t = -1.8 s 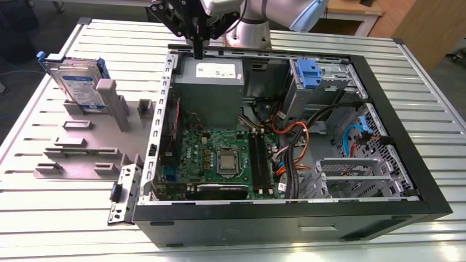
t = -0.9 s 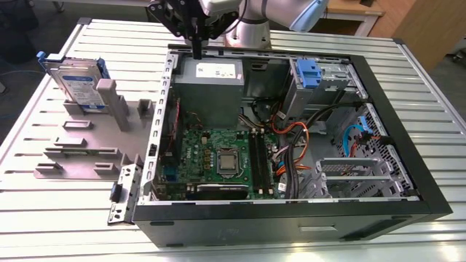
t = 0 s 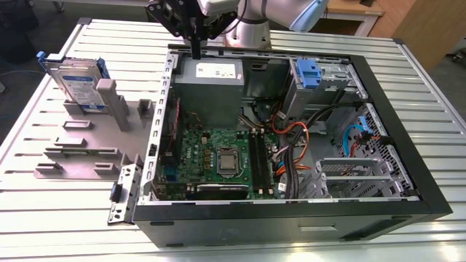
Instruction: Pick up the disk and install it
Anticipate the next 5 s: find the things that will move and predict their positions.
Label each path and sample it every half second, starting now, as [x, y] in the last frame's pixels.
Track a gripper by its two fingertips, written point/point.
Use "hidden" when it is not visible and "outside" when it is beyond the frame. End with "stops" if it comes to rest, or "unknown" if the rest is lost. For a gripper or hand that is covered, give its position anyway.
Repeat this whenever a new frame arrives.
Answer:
gripper: [199, 56]/[199, 56] [198, 56]/[198, 56] [197, 56]/[197, 56] [196, 56]/[196, 56] [195, 56]/[194, 56] [193, 56]/[193, 56] [193, 56]/[192, 56] stops

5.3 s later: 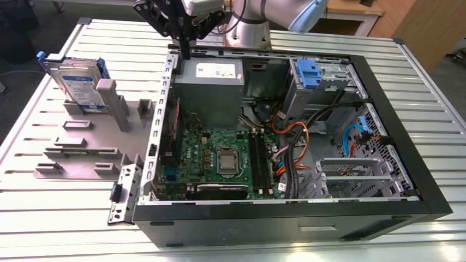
gripper: [189, 56]/[188, 56] [188, 56]/[187, 56] [187, 56]/[186, 56] [186, 56]/[186, 56] [185, 56]/[185, 56] [185, 56]/[184, 56] [184, 56]/[183, 56] [182, 56]/[182, 56] [181, 56]/[181, 56] stops

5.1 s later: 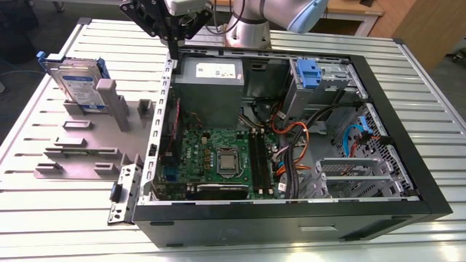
gripper: [178, 56]/[178, 56] [176, 56]/[176, 56] [174, 56]/[174, 56] [172, 55]/[171, 55] [168, 54]/[168, 54] [165, 53]/[164, 53] [165, 53]/[164, 53] [164, 52]/[164, 52] [163, 51]/[163, 51] [162, 49]/[161, 49] [160, 47]/[160, 47]

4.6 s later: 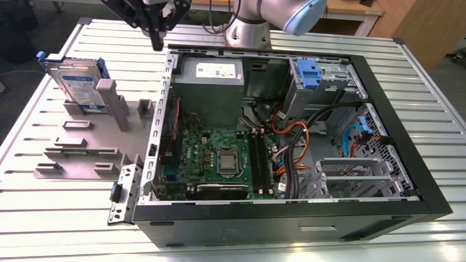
gripper: [161, 48]/[161, 48] [160, 47]/[159, 47] [158, 46]/[158, 46] [157, 46]/[157, 46] [156, 45]/[156, 45] [155, 45]/[155, 45] [154, 44]/[154, 44] [153, 44]/[152, 44] [151, 43]/[151, 43] [150, 42]/[149, 42] [147, 42]/[147, 42]

